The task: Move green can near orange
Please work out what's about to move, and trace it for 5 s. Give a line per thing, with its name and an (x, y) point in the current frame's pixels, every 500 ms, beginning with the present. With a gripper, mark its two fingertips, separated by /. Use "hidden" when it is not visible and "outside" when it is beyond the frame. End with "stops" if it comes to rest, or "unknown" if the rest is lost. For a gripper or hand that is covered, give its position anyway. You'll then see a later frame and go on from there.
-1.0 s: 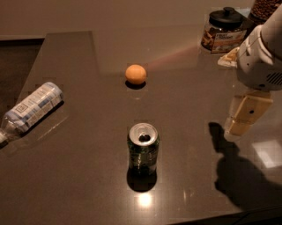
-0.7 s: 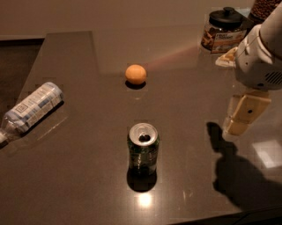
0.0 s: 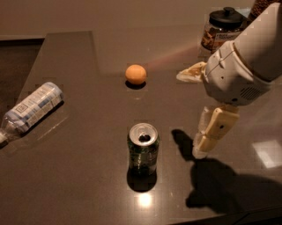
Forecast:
green soda can: (143, 150) (143, 150) (143, 150) (143, 150) (143, 149) (139, 131) (136, 112) (137, 95) (145, 85) (148, 82) (150, 81)
robot gripper: (178, 77)/(198, 155) (154, 91)/(179, 171) (143, 102)/(169, 182) (137, 112)/(160, 181) (138, 124)/(147, 162) (135, 108)/(142, 141) (136, 91)/(138, 120) (139, 77)/(137, 101) (145, 69)/(143, 91) (148, 67)/(145, 87) (149, 66)/(147, 87)

